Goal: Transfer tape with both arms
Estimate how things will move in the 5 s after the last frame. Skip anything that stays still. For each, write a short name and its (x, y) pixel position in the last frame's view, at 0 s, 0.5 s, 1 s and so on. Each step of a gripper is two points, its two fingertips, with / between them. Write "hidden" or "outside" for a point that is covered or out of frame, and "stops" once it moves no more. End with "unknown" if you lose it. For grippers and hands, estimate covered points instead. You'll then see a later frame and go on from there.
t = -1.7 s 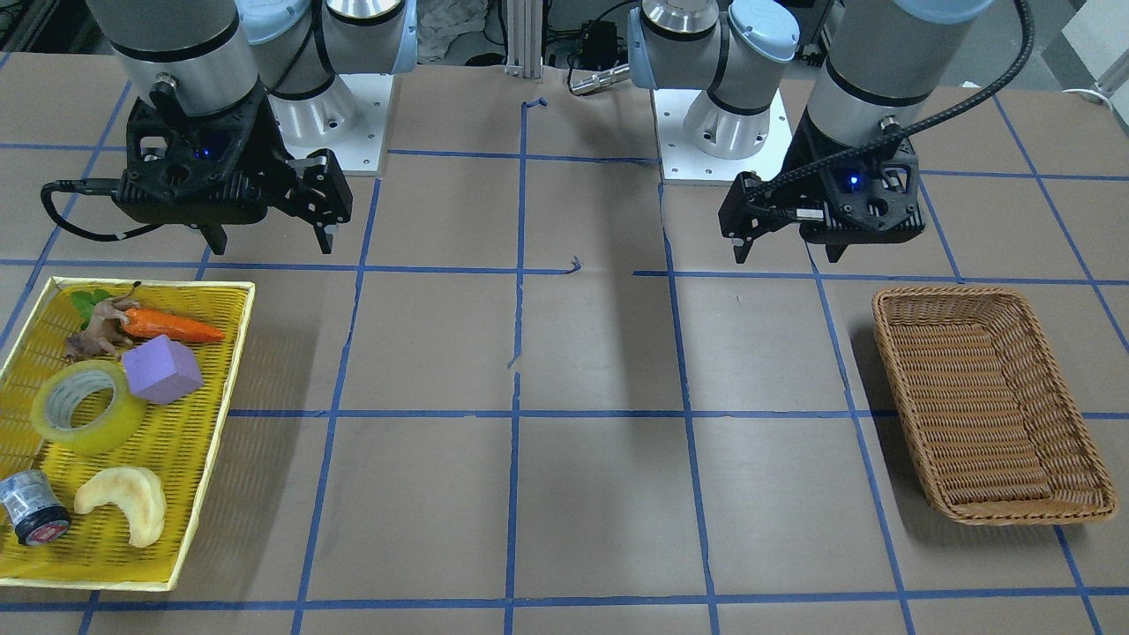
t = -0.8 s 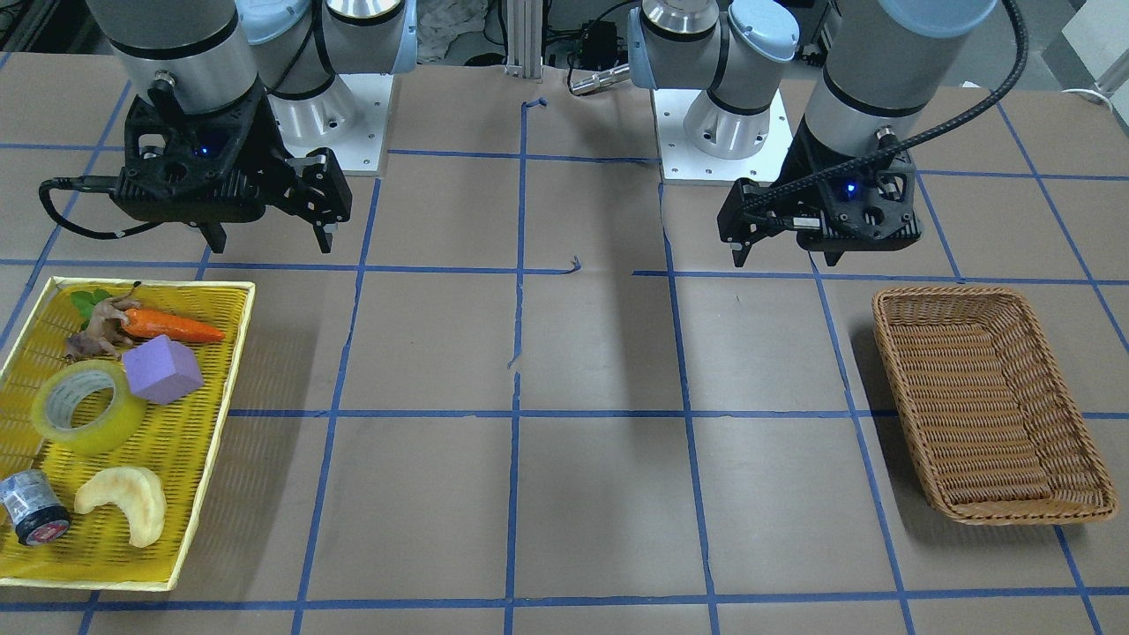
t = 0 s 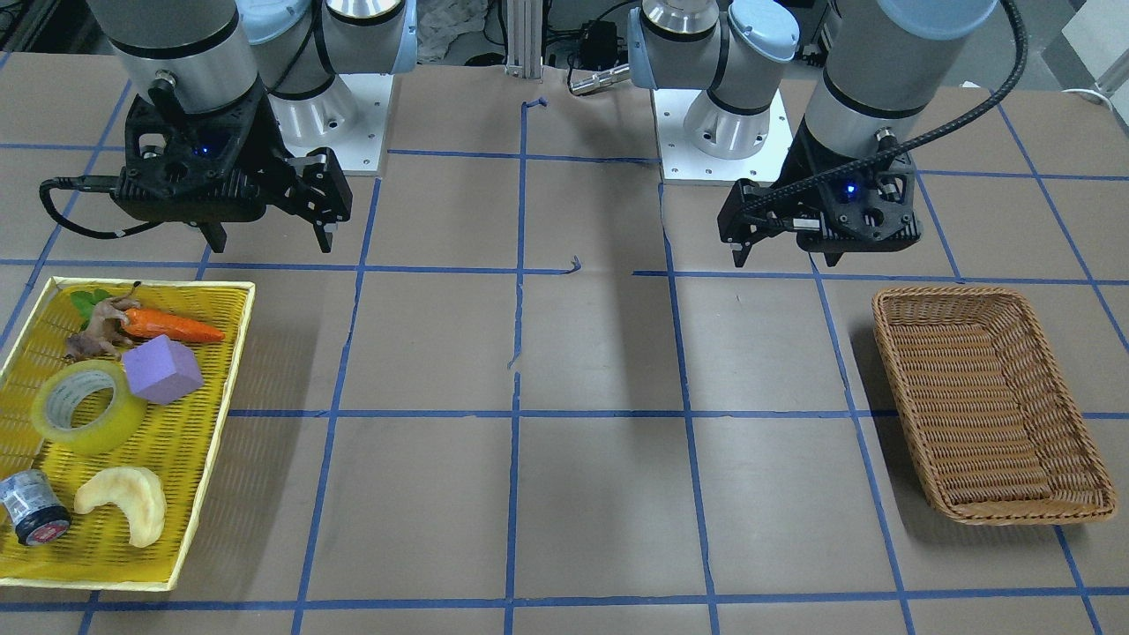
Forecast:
robot's right gripper: (336, 248)/(241, 246) (336, 247)/(241, 246) (336, 248)/(242, 246) (336, 248)/(242, 247) (339, 251)/(245, 250) (346, 265)/(253, 265) (355, 280)/(265, 282) (288, 302)/(197, 306) (156, 333)/(64, 360) (65, 373)/outside (85, 388)/(15, 427)

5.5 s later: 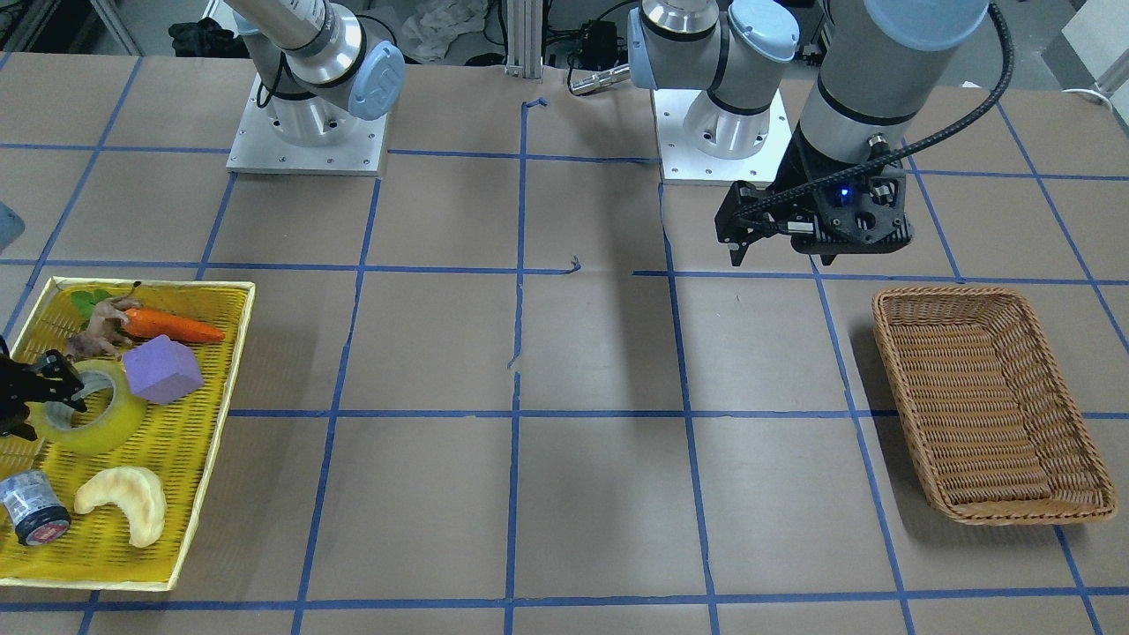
yellow tape roll: (88, 406) (83, 421) (77, 437) (177, 447) (392, 451) (499, 454) (509, 455) stops
robot's left gripper: (815, 261)/(736, 263) (815, 261)/(736, 263) (815, 261)/(736, 263) (814, 262)/(736, 264) (814, 263)/(736, 264) (814, 263)/(736, 264) (814, 263)/(736, 264) (814, 263)/(736, 264) (813, 274)/(734, 275) (816, 329)/(736, 331) (771, 398)/(697, 403)
robot's right gripper: (93, 394)/(34, 426) (58, 414)/(40, 423) (10, 439)/outside (148, 470)/(126, 479) (385, 479)/(367, 486) (473, 450)/(458, 456) (484, 453)/(469, 459) (494, 462)/(462, 474) (469, 420)/(393, 444) (382, 323)/(292, 340) (361, 275)/(265, 288)

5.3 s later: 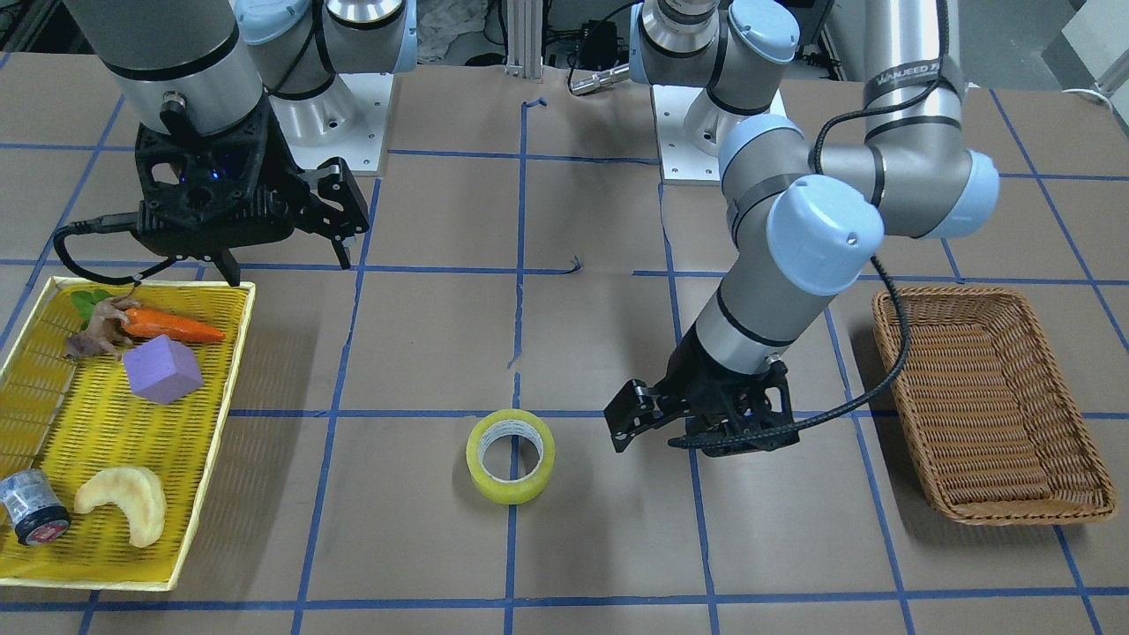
yellow tape roll: (512, 457) (512, 457) (512, 457) (512, 457) (518, 453) (529, 448) (694, 428) (864, 408) (930, 399) (956, 394) (977, 390)
robot's left gripper: (696, 430)/(629, 438) (623, 420)/(562, 438) (585, 415)/(529, 441) (575, 425)/(523, 449) (564, 432)/(531, 448) (565, 427)/(552, 432) (706, 404)/(691, 410) (927, 393)/(910, 396) (1027, 389)/(1012, 389) (1020, 381)/(1007, 380) (1045, 379)/(1014, 378)
robot's right gripper: (354, 265)/(257, 278) (353, 238)/(257, 251) stops

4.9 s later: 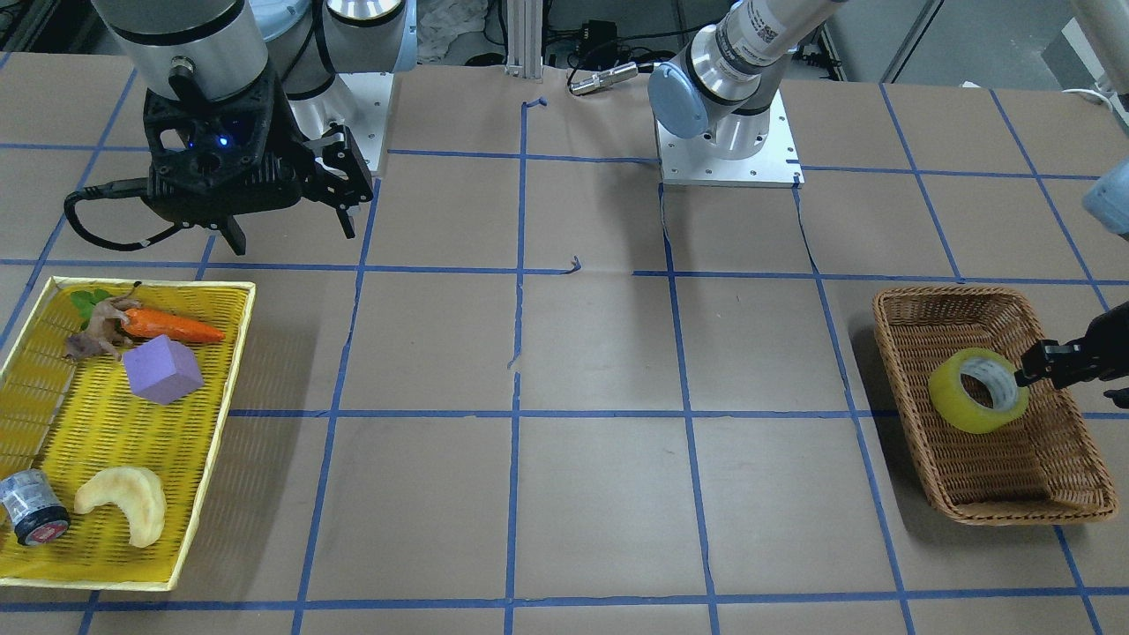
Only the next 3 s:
robot's left gripper: (1032, 380)/(1007, 379) (1069, 370)/(1003, 377) (980, 314)/(903, 331) (901, 304)/(818, 312) (814, 288)/(726, 284) (805, 281)/(717, 275) (829, 279)/(741, 274)

